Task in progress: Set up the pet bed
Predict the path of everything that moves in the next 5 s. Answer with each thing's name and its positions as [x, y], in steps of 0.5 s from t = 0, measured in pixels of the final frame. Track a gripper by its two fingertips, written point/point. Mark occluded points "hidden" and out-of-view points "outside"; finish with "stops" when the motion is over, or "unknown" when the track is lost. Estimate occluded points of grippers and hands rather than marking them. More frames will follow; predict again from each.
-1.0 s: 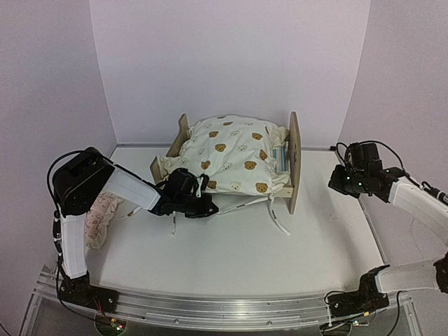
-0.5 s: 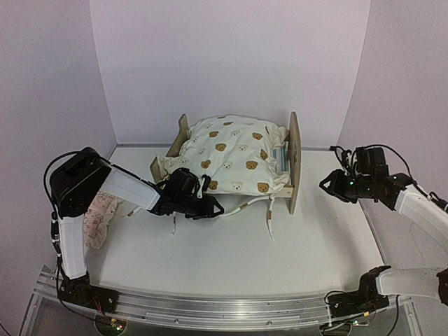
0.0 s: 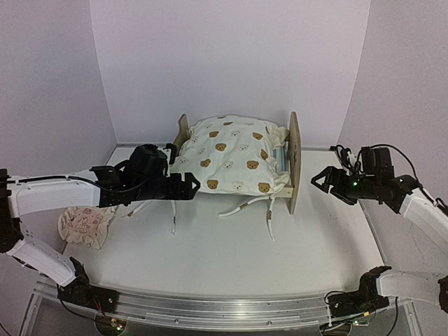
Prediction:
pink frilled pillow: [88, 219] [88, 219] [88, 219] [88, 218] [91, 215] [113, 195] [143, 178] [192, 173] [221, 181] [224, 181] [231, 167]
robot's left gripper: [173, 186]/[199, 186] [109, 191]/[137, 184] [82, 188]/[109, 186] [81, 204]/[106, 208] [83, 215]/[95, 219] [105, 208]/[105, 208] [146, 166]/[146, 166] [192, 172]/[192, 172] [220, 185]/[220, 185] [222, 183]/[222, 183] [218, 185]/[220, 180]
robot's right gripper: [313, 181]/[331, 190] [311, 181]/[329, 191] [313, 181]/[331, 190] [314, 186]/[332, 193] [314, 188]/[332, 194] [313, 189]/[332, 195] [304, 181]/[316, 190] [272, 181]/[275, 184] [238, 191]/[245, 183] [227, 192]/[235, 183] [231, 190]/[232, 189]

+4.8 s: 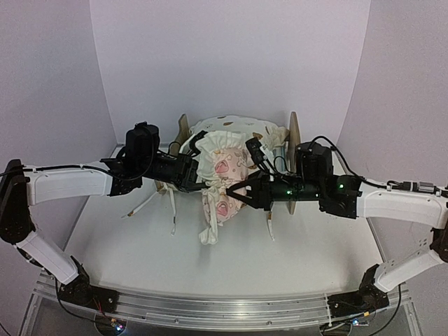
pink frilled pillow: [225, 179] [237, 154] [256, 137] [271, 139] [270, 147] [271, 148] stops
robot's left gripper: [222, 183]/[222, 183] [190, 172]/[206, 166] [155, 177]/[179, 175] [155, 187]/[179, 189] [159, 192]/[183, 193] [158, 191]/[183, 193] [157, 189]/[182, 191] [157, 185]/[181, 187] [152, 183]/[177, 185] [137, 177]/[163, 178] [109, 177]/[135, 174]
robot's right gripper: [227, 191]/[230, 187] [241, 168]/[243, 167] [261, 131]/[262, 131] [273, 141]/[275, 141] [262, 137]/[285, 137] [260, 97]/[285, 101] [254, 130]/[276, 130] [252, 128]/[274, 126] [258, 108]/[283, 109] [285, 144]/[308, 147] [309, 180]/[330, 181]

